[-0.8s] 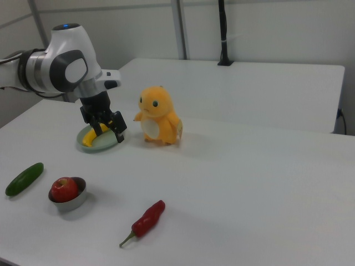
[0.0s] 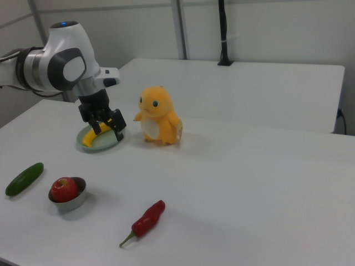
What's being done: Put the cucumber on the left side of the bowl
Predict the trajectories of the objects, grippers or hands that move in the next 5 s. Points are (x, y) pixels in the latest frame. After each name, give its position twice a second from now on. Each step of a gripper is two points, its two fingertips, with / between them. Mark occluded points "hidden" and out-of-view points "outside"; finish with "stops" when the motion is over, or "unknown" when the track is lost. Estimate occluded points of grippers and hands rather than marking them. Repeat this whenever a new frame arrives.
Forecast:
green cucumber: (25, 179) (25, 179) (25, 179) (25, 179) (25, 179) (25, 179) (26, 179) (36, 182) (43, 184) (45, 187) (47, 190)
gripper: (121, 139)/(101, 134) (109, 145)/(89, 139) (57, 143)/(40, 136) (34, 160)/(18, 153) (32, 179)/(16, 172) (31, 183)/(14, 177) (29, 184)/(20, 181) (32, 187)/(23, 185) (50, 189)/(41, 187) (49, 191)/(40, 190) (53, 190)/(40, 188)

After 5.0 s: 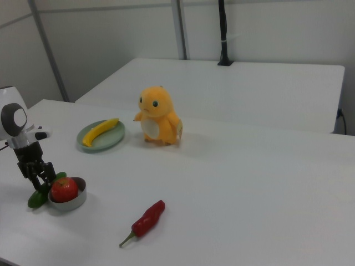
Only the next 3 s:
gripper: (52, 190)/(40, 188) (54, 187)/(38, 185) (54, 157)/(37, 154) (94, 139)/(78, 134) (109, 140)/(94, 132) (111, 142)/(95, 133) (115, 140)/(98, 131)

